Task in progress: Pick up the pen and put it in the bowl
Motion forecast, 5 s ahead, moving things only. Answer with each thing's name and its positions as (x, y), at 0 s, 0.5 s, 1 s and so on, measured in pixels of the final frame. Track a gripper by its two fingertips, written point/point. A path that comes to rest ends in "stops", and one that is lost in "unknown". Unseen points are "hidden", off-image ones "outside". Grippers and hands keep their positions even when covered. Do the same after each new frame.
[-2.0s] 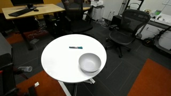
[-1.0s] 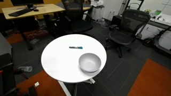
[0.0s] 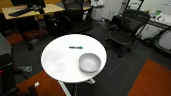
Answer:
gripper: (43, 13)/(44, 7) (50, 19)/(53, 13) (56, 26)/(59, 20) (63, 31)/(65, 25) (65, 36)/(67, 29) (68, 39)/(69, 33) (69, 41)/(70, 36) (72, 43)/(73, 38) (75, 45)/(76, 39) (76, 47)/(77, 41) (76, 48)/(77, 43)

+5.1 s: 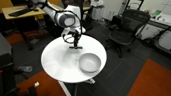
teal marker pen: (76, 47) (76, 47) (76, 47) (76, 48) (74, 44) (75, 35) (80, 34) (84, 40) (85, 47) (87, 54) (89, 61)
gripper: (77, 49)/(77, 43) (77, 50)/(77, 44) (77, 50)/(77, 46) (77, 49)/(77, 48) (75, 45)/(75, 44) (76, 35)/(76, 34) (83, 35)/(83, 34) (85, 41)/(86, 40) (88, 51)/(88, 50) (89, 58)/(90, 56) (88, 62)/(89, 58)

